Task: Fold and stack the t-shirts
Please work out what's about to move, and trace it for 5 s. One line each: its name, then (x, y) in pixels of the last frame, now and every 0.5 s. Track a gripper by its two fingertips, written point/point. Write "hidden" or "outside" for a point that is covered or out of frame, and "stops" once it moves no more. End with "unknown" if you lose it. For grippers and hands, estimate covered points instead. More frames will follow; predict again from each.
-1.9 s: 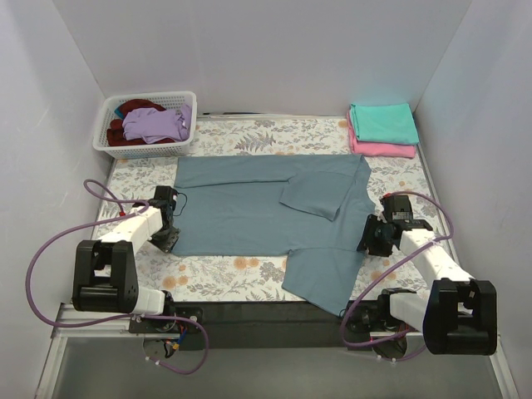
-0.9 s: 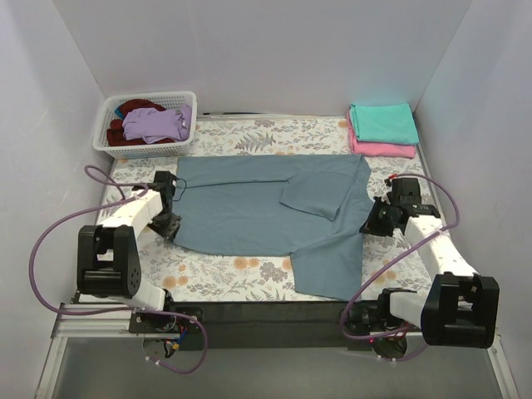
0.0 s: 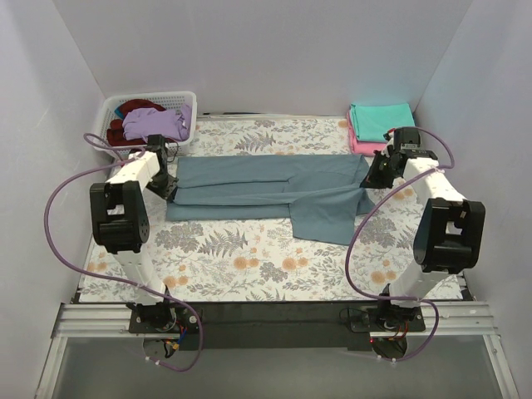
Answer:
robot's left gripper: (171, 198)/(171, 198) (174, 190)/(174, 190) (174, 193)/(174, 190) (166, 190)/(167, 173) (181, 212)/(185, 196) (182, 216)/(188, 200) (182, 216)/(188, 200) (183, 217)/(188, 202) (183, 215)/(189, 201) (185, 208)/(189, 198) (180, 219)/(185, 207)
robot's right gripper: (363, 185)/(363, 185) (366, 187)/(366, 187) (362, 187)/(368, 189) (343, 187)/(358, 189) (324, 228)/(338, 228) (323, 235)/(326, 234) (319, 179)/(319, 179) (321, 155)/(323, 154) (332, 176)/(345, 178) (356, 200)/(365, 206) (373, 206)/(380, 214)

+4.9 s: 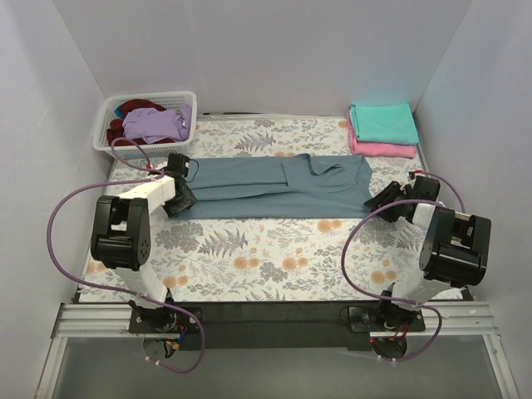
blue-gray t-shirt: (272, 187) (271, 198) stops
robot's left gripper: (181, 215)/(186, 205) (175, 235)/(181, 219) (173, 219)/(180, 195) (182, 216)/(191, 194) (184, 217)/(193, 195) (186, 219)/(195, 198) (186, 220)/(196, 199) stops
robot's right gripper: (367, 204)/(374, 211) (382, 215)/(391, 223) (292, 207)/(299, 205) (249, 213)/(254, 211) (244, 198)/(250, 196) (262, 183)/(270, 181) (298, 175)/(308, 172) (305, 180)/(313, 176) (316, 172)/(316, 172) (338, 171)/(338, 171) (342, 182)/(348, 177)

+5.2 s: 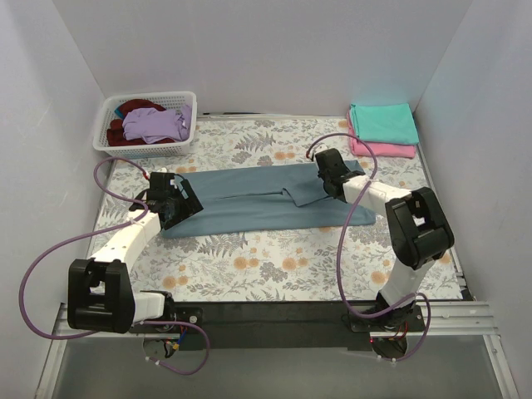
blue-gray t-shirt: (271, 199) (270, 199) (265, 201) (249, 208) (244, 201) (245, 201) (249, 201) (262, 201) (269, 207) (276, 213) (281, 216)
robot's left gripper: (189, 223)/(198, 202) (198, 196)/(208, 176) (210, 199)/(221, 182) (201, 241)/(212, 220) (223, 247)/(232, 226) (206, 225)/(216, 204) (202, 231)/(214, 211) (208, 232)/(220, 212) (207, 230)/(219, 211) (209, 232)/(220, 212) (224, 259)/(239, 240)
robot's right gripper: (345, 184)/(353, 178) (332, 189)/(346, 188) (321, 205)/(333, 208) (303, 182)/(313, 183) (296, 155)/(306, 155) (290, 171)/(297, 172) (292, 180)/(298, 182) (313, 168)/(320, 169) (260, 226)/(267, 223) (288, 244)/(295, 241) (318, 250)/(328, 246)

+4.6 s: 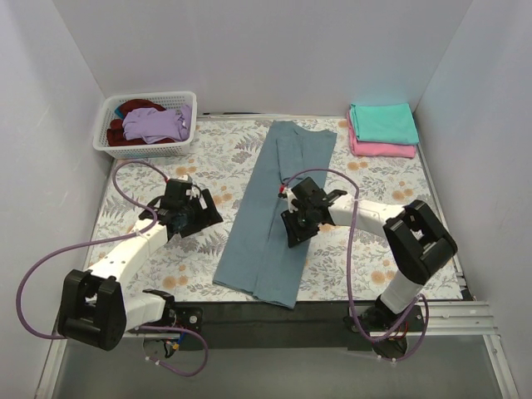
blue-gray t-shirt: (277, 214) (282, 216) (287, 218) (289, 219) (288, 213) (288, 205) (289, 199) stops
robot's left gripper: (210, 233)/(221, 213) (225, 262)/(241, 243) (231, 281)/(246, 265) (233, 268)/(247, 251) (234, 264)/(248, 248) (230, 262)/(244, 246) (230, 265)/(243, 249) (233, 270)/(247, 254) (239, 272)/(253, 257) stops
robot's right gripper: (291, 246)/(298, 242) (317, 251)/(328, 247) (323, 260)/(334, 257) (305, 190)/(318, 190) (296, 178)/(308, 178) (289, 154)/(300, 154) (313, 180)/(326, 180) (332, 266)/(344, 266) (328, 275)/(339, 275) (326, 272)/(337, 271) (325, 275)/(333, 274)

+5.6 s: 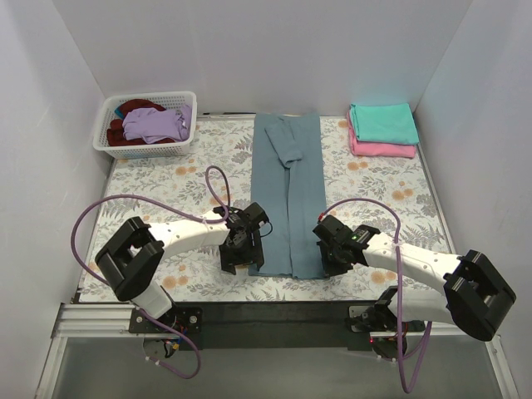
blue-gray t-shirt: (289, 197) (289, 197) (289, 197) (286, 211) (284, 213) (284, 197) (284, 186) stops
robot's left gripper: (242, 276)/(256, 262) (247, 275)/(255, 267) (256, 272)/(256, 271) (252, 286)/(252, 286) (251, 275)/(251, 275) (253, 215)/(253, 215) (251, 189)/(251, 189) (250, 193)/(250, 192) (245, 190)/(250, 184) (260, 229)/(263, 227) (258, 234)/(260, 232)
robot's right gripper: (328, 275)/(328, 275) (328, 275)/(328, 275) (327, 275)/(327, 275) (328, 285)/(328, 285) (330, 273)/(330, 273) (328, 203)/(328, 203) (325, 184)/(325, 184) (320, 184)/(320, 184) (321, 189)/(326, 188) (282, 197)/(285, 196) (279, 171)/(282, 170)

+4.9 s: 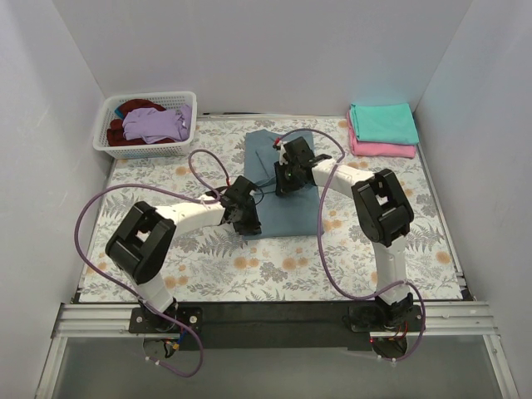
robot's left gripper: (260, 232)/(262, 230) (255, 233)/(257, 231) (252, 231)/(253, 230) (246, 232)/(247, 230) (245, 236)/(246, 235) (242, 236)/(242, 234) (229, 221)/(230, 218) (225, 225)/(226, 221) (231, 228)/(239, 215) (233, 240)/(245, 225) (233, 242)/(245, 228)
robot's right gripper: (277, 191)/(280, 190) (294, 181)/(299, 180) (305, 239)/(308, 241) (310, 235)/(311, 238) (302, 230)/(304, 233) (300, 227)/(303, 229) (256, 234)/(259, 236) (260, 237)/(263, 238) (296, 224)/(309, 222) (310, 240)/(324, 238) (311, 242)/(320, 240)

